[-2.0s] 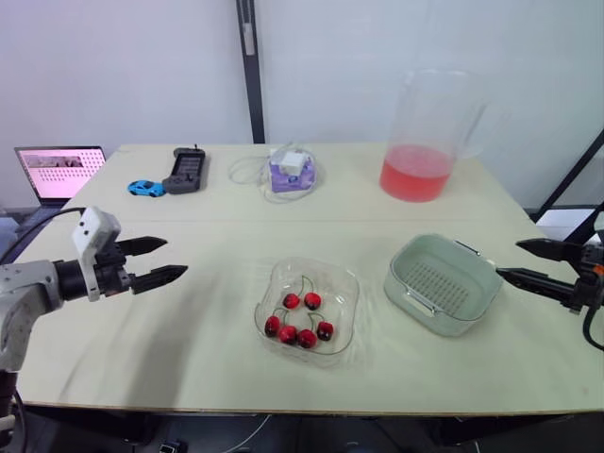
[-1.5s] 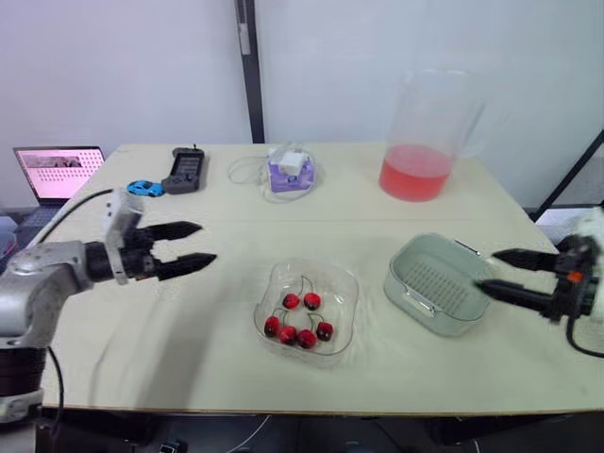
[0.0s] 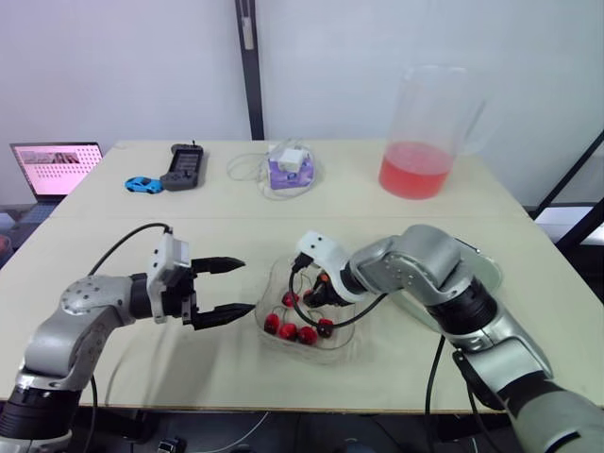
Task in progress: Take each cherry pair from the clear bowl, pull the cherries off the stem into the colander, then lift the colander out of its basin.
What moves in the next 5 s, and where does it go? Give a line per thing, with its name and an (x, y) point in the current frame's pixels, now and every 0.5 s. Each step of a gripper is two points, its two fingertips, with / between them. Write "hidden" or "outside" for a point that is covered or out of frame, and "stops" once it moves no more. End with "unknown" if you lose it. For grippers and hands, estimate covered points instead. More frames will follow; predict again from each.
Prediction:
red cherry: (311, 299) (315, 298) (317, 300) (317, 283) (318, 233) (316, 208) (313, 201) (314, 201) (315, 201) (315, 202) (322, 204)
red cherry: (291, 299) (298, 304) (299, 308) (297, 292) (295, 244) (294, 220) (291, 211) (291, 210) (293, 211) (296, 211) (301, 213)
green forked cherry stem: (305, 282) (305, 284) (303, 288) (302, 271) (303, 220) (303, 196) (302, 188) (303, 186) (305, 186) (304, 186) (310, 187)
red cherry pair with stem: (280, 326) (285, 328) (285, 331) (286, 335) stops
left gripper: (245, 264)/(256, 306) (247, 259)/(256, 302) (248, 258)/(257, 300) (256, 241)/(268, 277) (277, 198)/(292, 221) (292, 180)/(306, 192) (302, 176)/(310, 180) (305, 169)/(313, 173) (307, 165)/(316, 168) (306, 167)/(310, 169) (312, 169)/(316, 171)
right gripper: (316, 290)/(304, 302) (319, 291)/(306, 300) (320, 295)/(309, 303) (321, 278)/(310, 286) (322, 227)/(314, 240) (319, 201)/(313, 217) (315, 193)/(310, 209) (317, 193)/(311, 209) (318, 193)/(311, 210) (318, 194)/(311, 211) (342, 185)/(320, 211)

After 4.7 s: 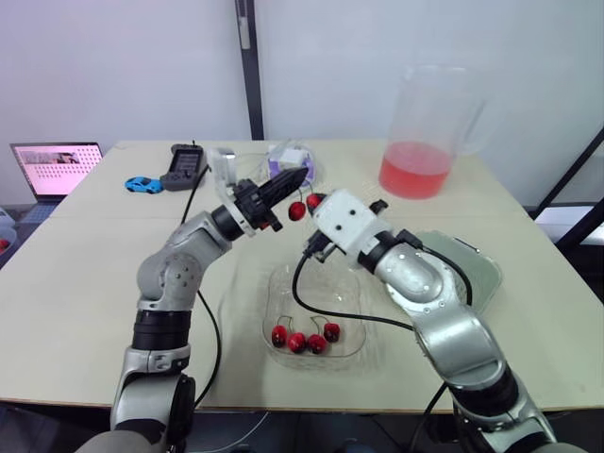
red cherry: (314, 203) (327, 205) (345, 242) (352, 247) (352, 246) (352, 248) (355, 252) (358, 257) (386, 271) (448, 270) (448, 287)
red cherry: (296, 211) (305, 214) (321, 244) (327, 248) (326, 248) (326, 249) (328, 250) (330, 251) (330, 248) (328, 257) (329, 257)
green forked cherry stem: (304, 187) (314, 188) (334, 221) (341, 225) (341, 225) (342, 227) (344, 229) (345, 231) (343, 230) (342, 239) (342, 239)
left gripper: (305, 167)/(309, 169) (316, 170)/(321, 172) (340, 202)/(346, 206) (348, 207)/(354, 210) (348, 208)/(354, 212) (349, 210)/(355, 214) (351, 211)/(357, 214) (353, 211)/(359, 215) (352, 208)/(358, 211) (351, 218)/(357, 222) (351, 218)/(357, 222)
right gripper: (318, 194)/(311, 211) (359, 178)/(326, 210) (357, 224)/(337, 259) (349, 236)/(327, 267) (351, 235)/(334, 256) (353, 238)/(338, 253) (355, 243)/(342, 256) (358, 247)/(345, 259) (386, 261)/(375, 274) (444, 259)/(436, 274) (422, 232)/(409, 266)

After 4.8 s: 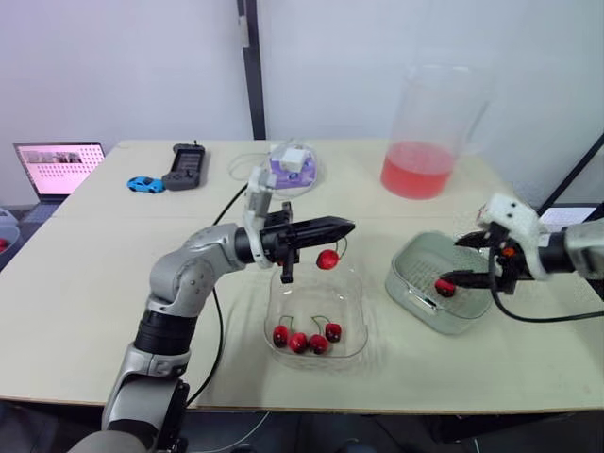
red cherry: (445, 287) (452, 288) hidden hidden hidden hidden (454, 282) (453, 296) (453, 296) (453, 296) hidden
red cherry: (327, 260) (330, 252) (332, 249) (334, 247) (335, 264) (337, 281) (463, 265) (455, 281) (454, 275) (454, 271) hidden
green forked cherry stem: (341, 242) (344, 234) (346, 230) (347, 230) (347, 232) (346, 233) (331, 241) (327, 247) (252, 287) (191, 319) (185, 322)
left gripper: (350, 222)/(356, 226) (353, 212)/(359, 216) (355, 209)/(361, 212) (355, 208)/(361, 211) (356, 208)/(361, 212) (358, 209)/(362, 212) (340, 216)/(345, 220) (337, 224)/(342, 227) (262, 264)/(268, 267) (206, 292)/(211, 298) (221, 272)/(226, 292)
right gripper: (454, 243)/(439, 277) (375, 214)/(365, 250) (325, 237)/(308, 269) (318, 237)/(310, 253) (321, 256)/(314, 268) (324, 275)/(318, 284) (451, 259)/(444, 270) (459, 252)/(444, 285) (417, 232)/(417, 268) (382, 217)/(393, 257) (374, 228)/(380, 271)

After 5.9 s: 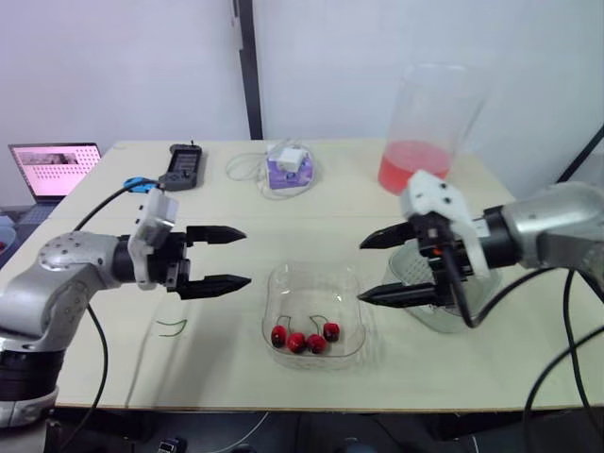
clear plastic bowl: (314, 315) (314, 315) (316, 317) (321, 320) (326, 322) stops
red cherry: (331, 332) (331, 332) (331, 331) (331, 327) (326, 319) (313, 257) (304, 196) (309, 191) (305, 200) (306, 209) (307, 219)
red cherry: (316, 344) (316, 344) (316, 342) (316, 338) (317, 338) (297, 276) (283, 209) (288, 200) (282, 211) (279, 218) (281, 226)
green forked cherry stem: (317, 322) (317, 322) (318, 320) (320, 316) (312, 314) (300, 249) (295, 183) (300, 176) (298, 185) (301, 192) (303, 201)
red cherry pair with stem: (288, 337) (288, 337) (289, 339) (292, 344) (300, 351) stops
left gripper: (247, 236)/(252, 280) (250, 246)/(254, 292) (251, 254)/(255, 301) (252, 258)/(256, 304) (254, 255)/(258, 300) (266, 219)/(275, 255) (283, 172)/(299, 195) (303, 149)/(319, 165) (313, 159)/(319, 162) (314, 167)/(321, 170) (317, 179)/(323, 183)
right gripper: (359, 247)/(357, 297) (345, 293)/(337, 323) (337, 320)/(326, 338) (336, 321)/(327, 335) (329, 313)/(323, 326) (317, 252)/(308, 262) (309, 193)/(297, 201) (315, 187)/(302, 194) (312, 192)/(295, 204) (328, 192)/(305, 219) (333, 206)/(315, 226)

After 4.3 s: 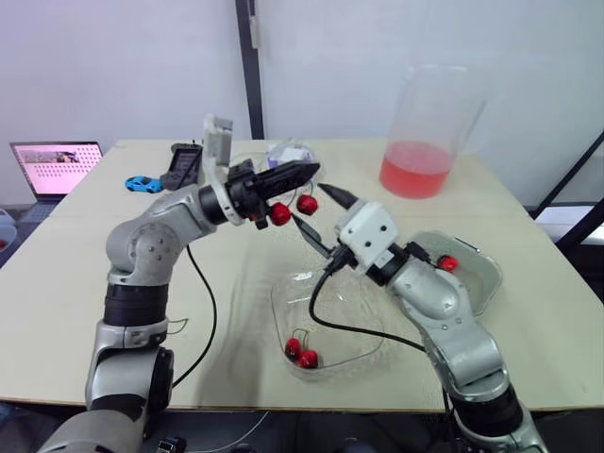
red cherry: (307, 205) (306, 216) (309, 224) (311, 222) (319, 225) (358, 242) (419, 262) (447, 279) hidden hidden hidden
red cherry: (279, 214) (279, 223) (283, 231) (285, 231) (290, 231) (289, 233) (287, 242) (287, 251) (291, 251) (296, 251) (298, 251)
green forked cherry stem: (301, 188) (301, 197) (306, 206) (307, 205) (310, 205) (310, 208) (307, 219) (307, 229) (312, 230) (318, 230) (320, 230)
left gripper: (314, 162)/(321, 165) (314, 175)/(321, 178) (320, 185)/(327, 189) (321, 184)/(328, 188) (324, 184)/(329, 188) (324, 185)/(329, 189) (321, 196)/(327, 199) (320, 206)/(326, 210) (326, 207)/(332, 211) (332, 206)/(338, 210) (334, 207)/(339, 210)
right gripper: (317, 183)/(291, 213) (344, 206)/(326, 227) (316, 207)/(298, 223) (306, 210)/(290, 221) (313, 216)/(304, 223) (350, 234)/(342, 243) (410, 255)/(404, 266) (452, 253)/(442, 277) (387, 242)/(375, 270) (312, 239)/(295, 264) (293, 241)/(276, 258)

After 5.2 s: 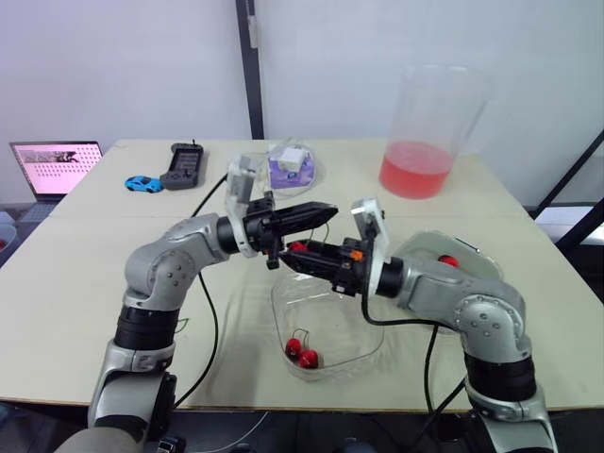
red cherry: (297, 251) (306, 254) (311, 257) (321, 277) (376, 295) (477, 265) (469, 299) stops
green forked cherry stem: (320, 229) (321, 231) (323, 233) (321, 234) (315, 239) (304, 245) (280, 258) (205, 296) (176, 327) (170, 322) (170, 322)
left gripper: (333, 207)/(339, 210) (334, 208)/(340, 212) (335, 210)/(340, 214) (334, 210)/(339, 214) (329, 212)/(335, 216) (319, 220)/(325, 224) (296, 231)/(301, 235) (219, 277)/(227, 283) (179, 315)/(192, 330) (165, 283)/(179, 302) (229, 254)/(227, 297)
right gripper: (291, 243)/(278, 255) (296, 247)/(287, 259) (300, 250)/(293, 261) (310, 270)/(304, 283) (366, 289)/(360, 305) (466, 260)/(460, 276) (455, 236)/(454, 273) (382, 219)/(399, 262) (367, 221)/(379, 265) (374, 225)/(385, 271) (381, 252)/(384, 302)

